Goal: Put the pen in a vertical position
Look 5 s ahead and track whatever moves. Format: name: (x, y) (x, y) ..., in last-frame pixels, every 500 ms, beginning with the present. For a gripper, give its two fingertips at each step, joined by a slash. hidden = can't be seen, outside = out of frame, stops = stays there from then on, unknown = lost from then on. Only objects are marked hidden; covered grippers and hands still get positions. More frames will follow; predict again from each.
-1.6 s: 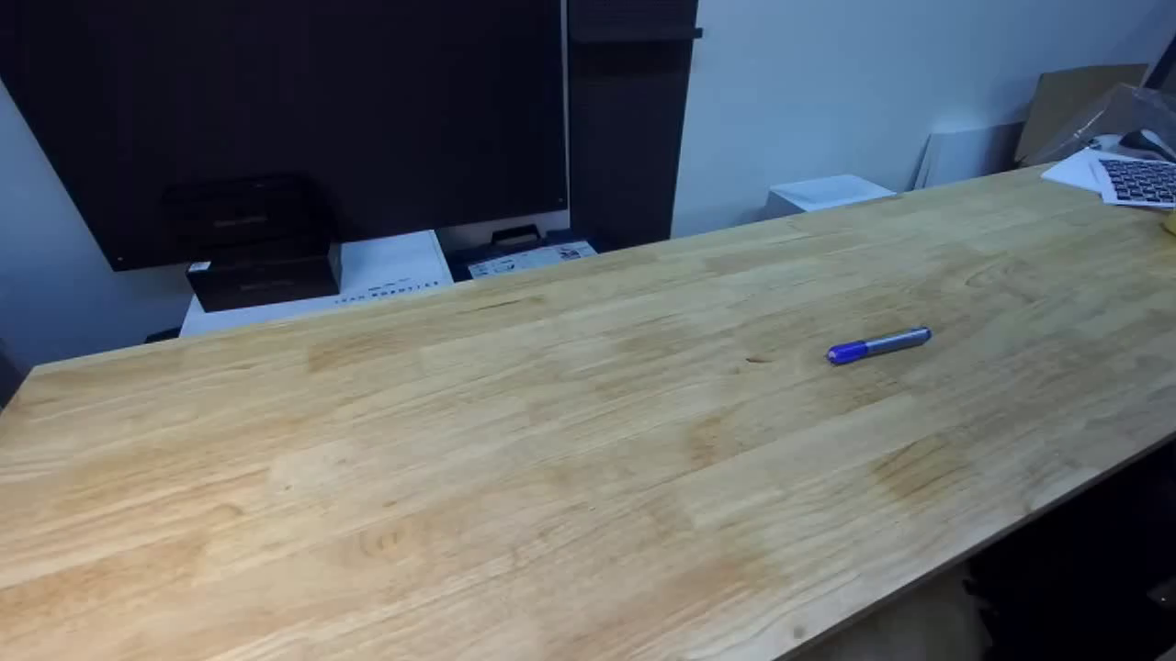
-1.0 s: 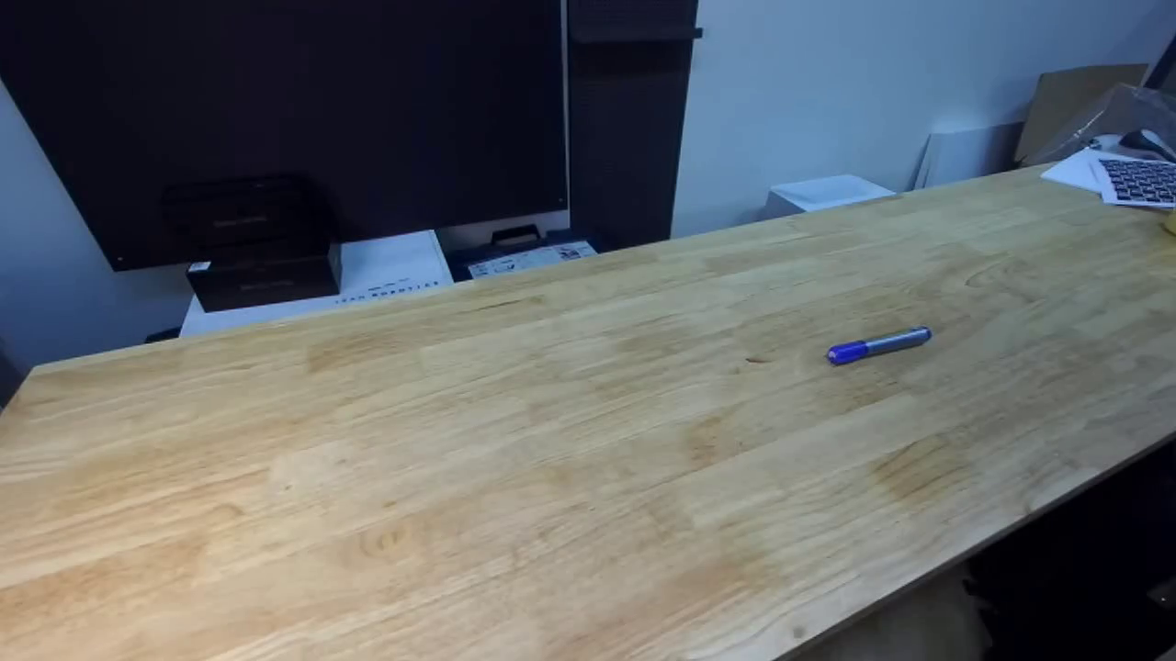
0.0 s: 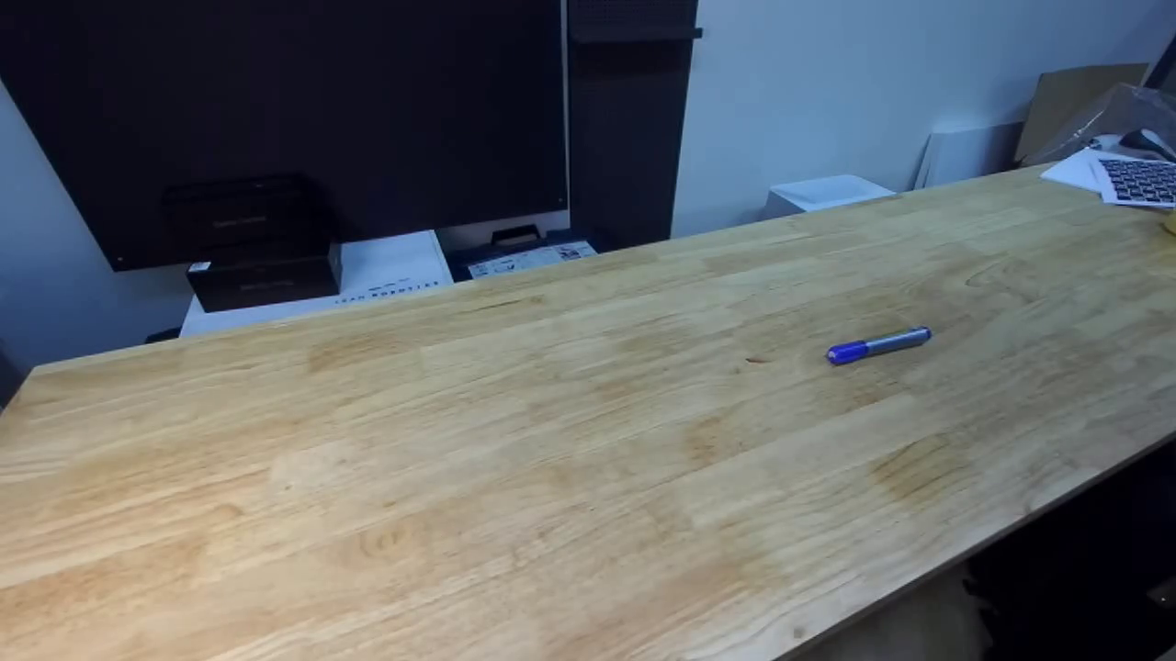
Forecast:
gripper: outside (1108, 162)/(1057, 195) (1078, 223)/(1030, 257) (982, 223)/(971, 271) (926, 252)/(935, 304) (911, 294)/(962, 349) (911, 317)/(990, 360) (881, 297)/(955, 331) (856, 296)/(928, 327) (879, 308)/(948, 347) (869, 309)/(926, 356)

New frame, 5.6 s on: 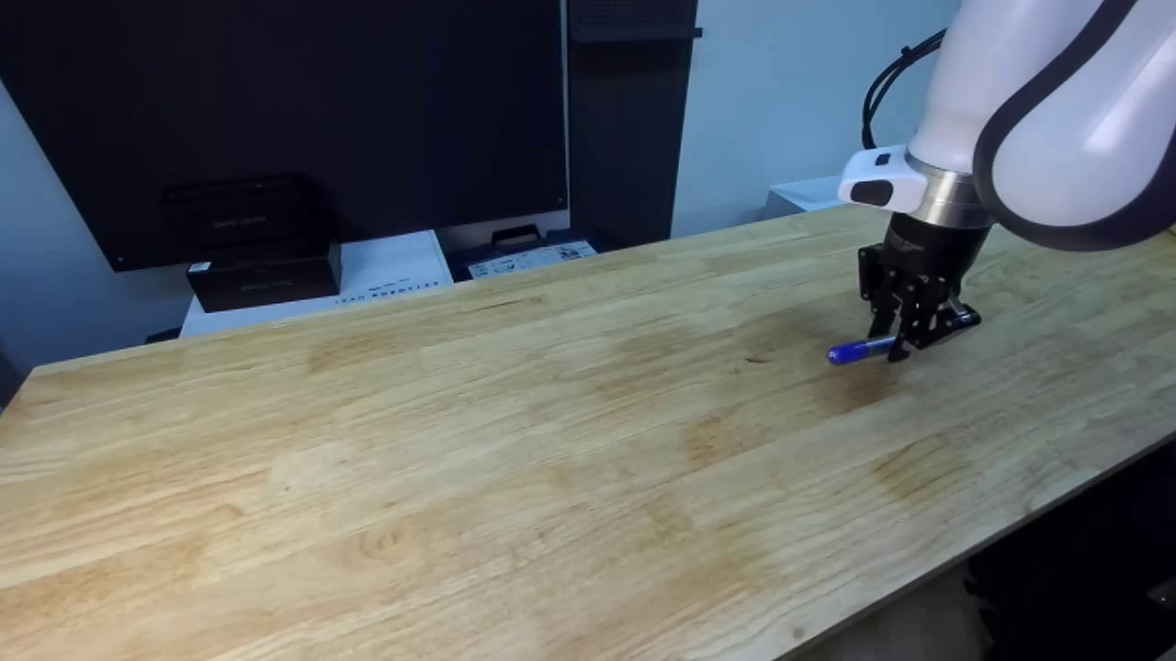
grey marker pen with blue cap: (878, 345) (868, 313) (853, 297) (812, 371) stops
gripper: (876, 337)/(896, 357) (879, 325)/(890, 336) (856, 280)/(862, 290) (895, 277)/(921, 301) (911, 304)/(911, 305) (899, 319)/(899, 320) (890, 315)/(893, 335) (888, 308)/(896, 343) (876, 293)/(886, 346) (838, 340)/(852, 401) (820, 354)/(831, 412)

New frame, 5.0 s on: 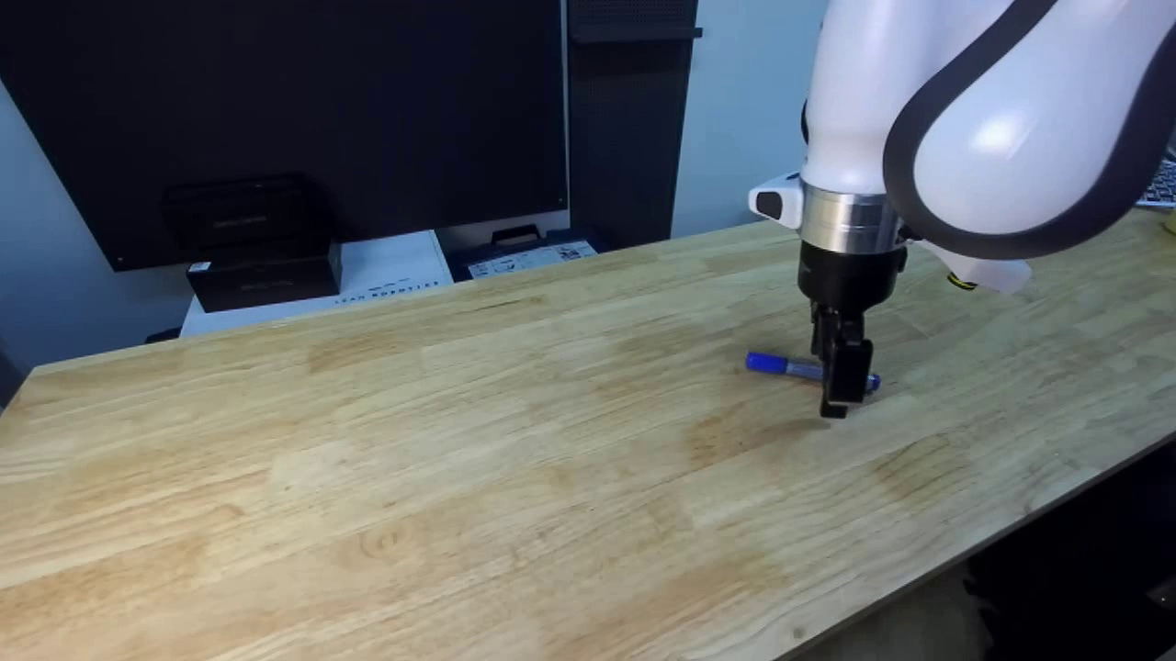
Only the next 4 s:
grey marker pen with blue cap: (812, 371) (817, 361) (822, 352) (823, 327) (817, 291) (813, 304) (809, 319) (805, 334) (803, 343)
gripper: (820, 354)/(831, 412) (808, 360)/(812, 388) (808, 361)/(809, 373) (824, 324)/(820, 333) (817, 287)/(806, 291) (819, 309)/(805, 311) (824, 329)/(808, 328) (837, 339)/(792, 340) (854, 322)/(781, 326)

